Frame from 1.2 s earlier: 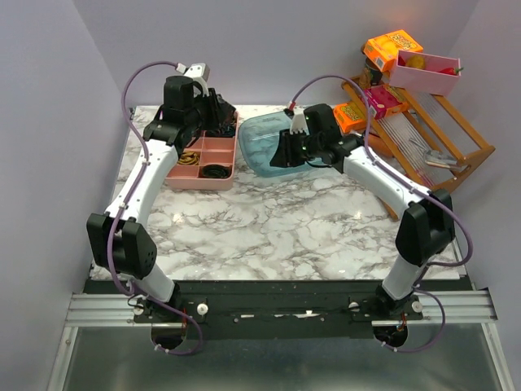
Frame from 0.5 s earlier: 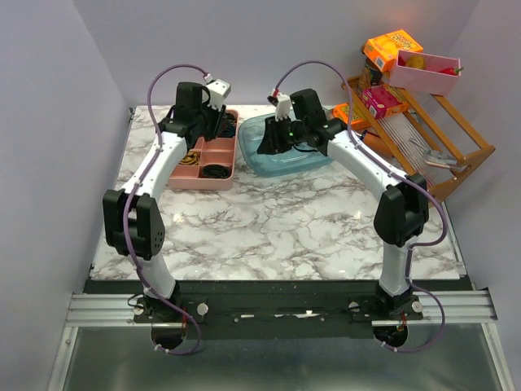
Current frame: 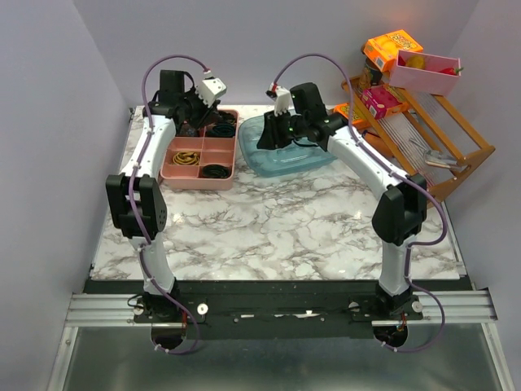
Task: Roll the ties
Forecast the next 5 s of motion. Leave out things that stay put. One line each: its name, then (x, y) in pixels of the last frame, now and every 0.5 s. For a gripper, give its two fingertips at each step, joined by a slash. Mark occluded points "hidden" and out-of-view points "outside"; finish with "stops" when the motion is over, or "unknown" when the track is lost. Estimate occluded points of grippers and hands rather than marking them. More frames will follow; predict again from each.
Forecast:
rolled dark blue patterned tie: (210, 118) (226, 131) (221, 150) (221, 152) (218, 154) (218, 154) stops
robot's left gripper: (205, 114)/(209, 119) (214, 131)/(215, 138) (214, 147)/(215, 154) (215, 152)/(216, 158) (222, 160)/(222, 165) (221, 162)/(222, 168) (217, 160)/(219, 165) (213, 154)/(216, 163) (199, 142)/(207, 159) (200, 129)/(211, 149) (191, 109)/(212, 125)
robot's right gripper: (257, 147)/(261, 145) (260, 154)/(264, 152) (262, 155)/(265, 154) (262, 156)/(266, 154) (262, 155)/(266, 154) (262, 155)/(266, 154) (262, 156)/(266, 154) (262, 156)/(266, 154) (262, 156)/(266, 154) (262, 156)/(265, 154) (261, 160)/(268, 157)

